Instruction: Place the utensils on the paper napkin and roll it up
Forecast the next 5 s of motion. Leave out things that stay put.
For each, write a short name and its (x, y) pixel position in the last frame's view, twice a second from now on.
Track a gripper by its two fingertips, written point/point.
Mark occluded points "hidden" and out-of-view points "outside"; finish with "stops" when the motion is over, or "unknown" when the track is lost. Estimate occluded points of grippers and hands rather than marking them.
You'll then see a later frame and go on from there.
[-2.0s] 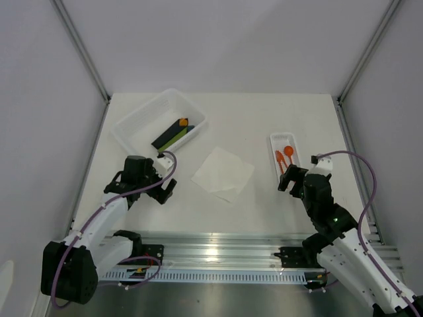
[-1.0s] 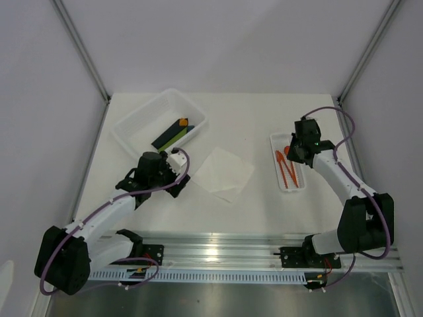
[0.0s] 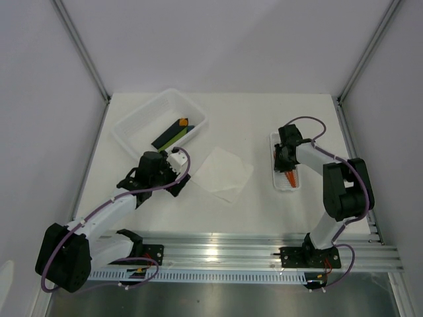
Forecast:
orange plastic fork: (283, 167) (283, 167) (282, 168) (284, 168) (227, 159) (215, 174) (219, 171) stops
robot's right gripper: (277, 170)/(280, 170) (281, 163)/(284, 163) (281, 167)/(283, 167) (284, 165)/(284, 165) (227, 147)/(227, 147) (215, 172)/(215, 172) (219, 164)/(219, 164) (223, 166)/(223, 166) (220, 166)/(220, 166) (221, 167)/(221, 167) (219, 167)/(224, 166)

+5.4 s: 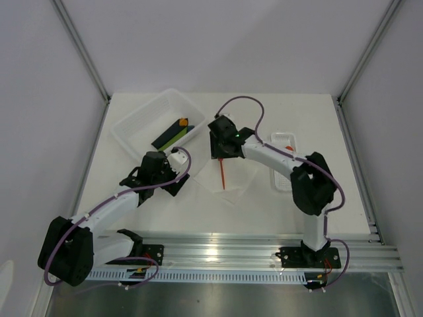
orange plastic knife: (290, 168) (290, 168) (290, 168) (289, 168) (286, 168) (268, 167) (234, 167) (224, 170) stops
robot's left gripper: (165, 170)/(181, 184) (159, 167)/(176, 181) (149, 168)/(168, 181) (149, 173)/(168, 187) stops
robot's right gripper: (215, 155)/(225, 155) (284, 151)/(284, 151) (287, 165)/(291, 165) (287, 164)/(292, 165) (284, 165)/(287, 166) (285, 163)/(285, 163) (231, 143)/(231, 143) (223, 164)/(223, 164) stops

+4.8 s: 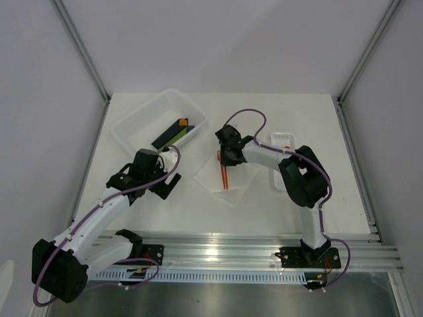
orange plastic spoon: (290, 164) (290, 164) (290, 164) (290, 164) (289, 163) (283, 157) (266, 144) (235, 152) (230, 164) stops
robot's left gripper: (152, 174)/(169, 188) (152, 174)/(170, 188) (159, 169)/(176, 185) (162, 180)/(176, 198) (162, 182)/(176, 200) stops
robot's right gripper: (225, 164)/(226, 164) (225, 164)/(228, 164) (278, 136)/(282, 137) (291, 159)/(294, 160) (288, 163)/(293, 163) (286, 161)/(286, 161) (268, 142)/(268, 142) (231, 161)/(231, 161) (230, 165)/(230, 165) stops

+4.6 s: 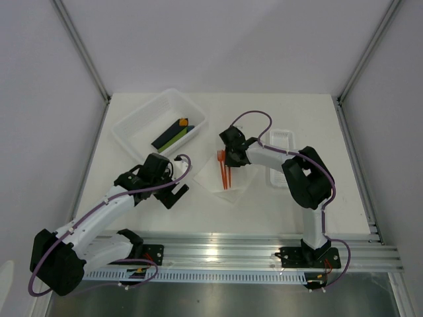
robot's left gripper: (161, 183)/(176, 200) (161, 183)/(176, 200) (161, 184)/(176, 201) (161, 184)/(176, 201) (161, 184)/(176, 201) (161, 184)/(176, 201) (161, 184)/(176, 201) (173, 166)/(186, 181) (190, 164)/(200, 178) stops
robot's right gripper: (230, 165)/(230, 165) (228, 167)/(228, 167) (229, 164)/(229, 164) (230, 166)/(230, 166) (229, 168)/(229, 168) (228, 168)/(230, 169) (228, 167)/(232, 167) (240, 182)/(240, 182) (239, 207)/(239, 207) (231, 202)/(231, 202) (227, 188)/(227, 188)

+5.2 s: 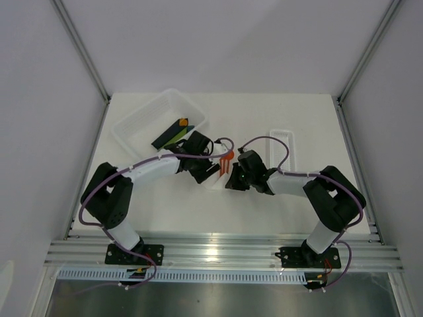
robot's left gripper: (198, 166)/(206, 179) (211, 175)/(214, 182) (215, 184)/(216, 190) (215, 184)/(216, 189) (213, 183)/(215, 187) (214, 182)/(216, 187) (216, 175)/(220, 182) (219, 167)/(223, 174) (215, 169)/(220, 176) stops
robot's right gripper: (226, 186)/(226, 186) (226, 183)/(226, 183) (226, 183)/(226, 183) (228, 182)/(228, 182) (234, 181)/(234, 181) (252, 182)/(252, 182) (253, 183)/(253, 183) (252, 179)/(252, 179) (248, 173)/(249, 173) (239, 172)/(239, 173) (239, 174)/(240, 174)

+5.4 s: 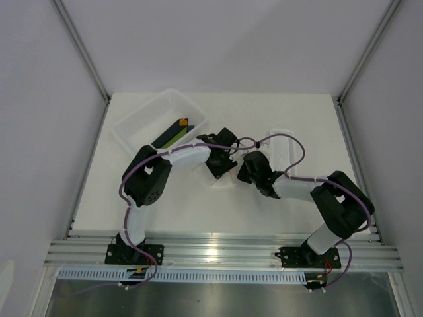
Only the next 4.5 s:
white paper napkin: (219, 170) (218, 170) (217, 170) (215, 170) (214, 170) (214, 170) (214, 170) (212, 171) stops
robot's left gripper: (215, 171)/(219, 177) (214, 171)/(219, 178) (213, 171)/(219, 178) (208, 170)/(216, 180) (204, 157)/(216, 169) (213, 162)/(221, 169) (216, 165)/(216, 165) (211, 171)/(211, 171) stops
robot's right gripper: (238, 171)/(238, 171) (233, 174)/(233, 174) (229, 178)/(229, 178) (226, 179)/(226, 179) (226, 180)/(226, 180) (226, 180)/(226, 180) (226, 180)/(226, 180) (225, 178)/(226, 178) (226, 172)/(226, 173) (224, 173)/(224, 173)

